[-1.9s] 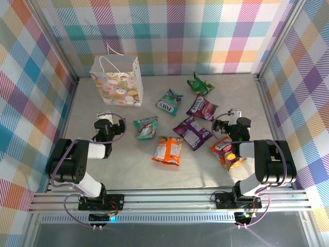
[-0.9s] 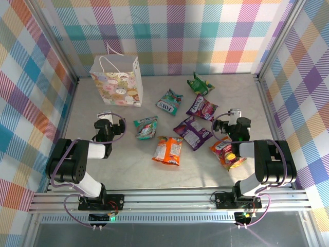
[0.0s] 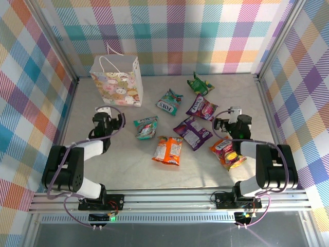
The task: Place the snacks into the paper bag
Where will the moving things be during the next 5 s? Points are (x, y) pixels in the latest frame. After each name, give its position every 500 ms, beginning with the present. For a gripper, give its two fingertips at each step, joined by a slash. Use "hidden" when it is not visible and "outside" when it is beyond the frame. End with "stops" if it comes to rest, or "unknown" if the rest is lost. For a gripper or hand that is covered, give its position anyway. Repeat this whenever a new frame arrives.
robot's left gripper: (102, 117)/(120, 114) (83, 104)/(102, 98) (79, 99)/(95, 90) (92, 84)/(108, 76) (107, 77)/(122, 68) (110, 76)/(122, 67) (114, 73)/(125, 63) (115, 71)/(125, 61) (114, 76)/(124, 67) (114, 79)/(122, 70) (108, 80)/(115, 71)
robot's right gripper: (216, 118)/(232, 117) (224, 110)/(242, 112) (228, 103)/(246, 107) (224, 105)/(242, 110) (211, 107)/(228, 110) (206, 105)/(224, 106) (212, 99)/(229, 103) (212, 102)/(230, 106) stops

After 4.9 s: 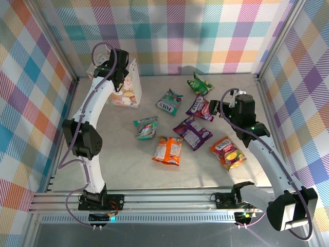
patterned paper bag: (116, 81) (115, 82) (114, 82) (113, 86) (108, 98) (107, 101) (107, 101) (107, 101) (108, 101) (112, 102) (115, 105)
robot's left gripper: (111, 81)/(118, 72) (100, 78)/(107, 69) (105, 68)/(105, 68) (100, 76)/(101, 76) (96, 84)/(96, 84) (91, 96)/(99, 91) (92, 103)/(101, 97) (97, 103)/(105, 97) (100, 102)/(102, 100) (103, 97)/(103, 97) (104, 99)/(104, 99)
robot's right gripper: (213, 103)/(231, 106) (212, 103)/(231, 106) (213, 103)/(232, 106) (211, 105)/(229, 109) (209, 106)/(227, 110) (207, 108)/(225, 113) (206, 108)/(223, 112) stops

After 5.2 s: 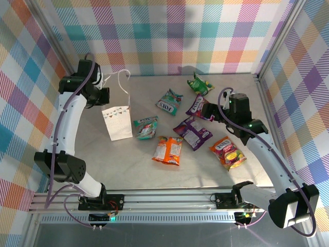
robot's left gripper: (102, 101)/(103, 101) (105, 109)/(105, 109) (95, 111)/(104, 112) (94, 111)/(105, 111) (97, 117)/(108, 115) (91, 110)/(101, 107) (83, 110)/(92, 104) (87, 98)/(95, 93) (83, 97)/(90, 92) stops
robot's right gripper: (205, 108)/(222, 111) (203, 110)/(220, 113) (198, 111)/(215, 114) (189, 114)/(206, 115) (176, 116)/(193, 116) (171, 115)/(187, 115) (162, 117)/(178, 116) (155, 120)/(171, 119) (149, 123)/(164, 123) (144, 126)/(159, 125) (144, 128)/(159, 128)

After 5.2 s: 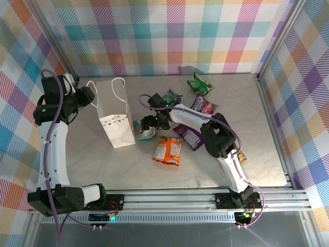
teal candy packet: (146, 128) (147, 128) (147, 128) (153, 126) (157, 117) (160, 104) (161, 92) (151, 81) (135, 75) (119, 80) (102, 85)
robot's left gripper: (83, 98)/(90, 94) (83, 99)/(90, 95) (82, 100)/(89, 96) (84, 100)/(91, 95) (87, 101)/(93, 98) (92, 104)/(94, 101) (92, 105)/(95, 103) (93, 105)/(95, 103) (96, 107)/(98, 105) stops
robot's right gripper: (145, 129)/(158, 129) (147, 129)/(157, 129) (151, 129)/(155, 129) (157, 127)/(158, 127) (160, 119)/(162, 119) (166, 107)/(167, 107) (167, 94)/(168, 94) (159, 88)/(160, 88) (140, 80)/(140, 79) (122, 88)/(123, 88) (111, 90)/(112, 90)

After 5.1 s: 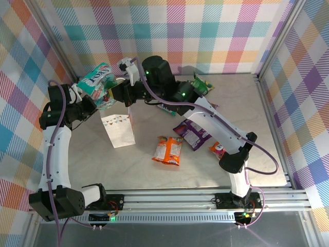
teal candy packet: (99, 86) (95, 86) (99, 87) (102, 87) (99, 82) (96, 76) (99, 82) (107, 81) (112, 85) (114, 93) (115, 98)
robot's right gripper: (109, 92)/(110, 91) (105, 92)/(106, 92) (108, 92)/(108, 92) (110, 91)/(111, 91) (108, 85)/(109, 84) (104, 80)/(105, 80) (107, 83)/(107, 83) (116, 83)/(116, 83) (119, 85)/(120, 85) (120, 95)/(121, 95) (120, 98)/(122, 97)

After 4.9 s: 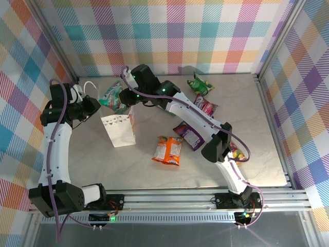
robot's left gripper: (97, 107)/(98, 105) (98, 107)/(99, 106) (98, 107)/(100, 105) (103, 107)/(107, 105) (104, 108)/(107, 106) (104, 109)/(107, 106) (104, 110)/(107, 107) stops
robot's right gripper: (120, 98)/(122, 98) (121, 100)/(124, 98) (120, 102)/(125, 100) (128, 106)/(134, 103) (156, 121)/(169, 119) (173, 138)/(189, 140) (176, 144)/(192, 148) (171, 148)/(186, 152) (166, 147)/(181, 151) (166, 147)/(176, 150) (168, 145)/(172, 146)

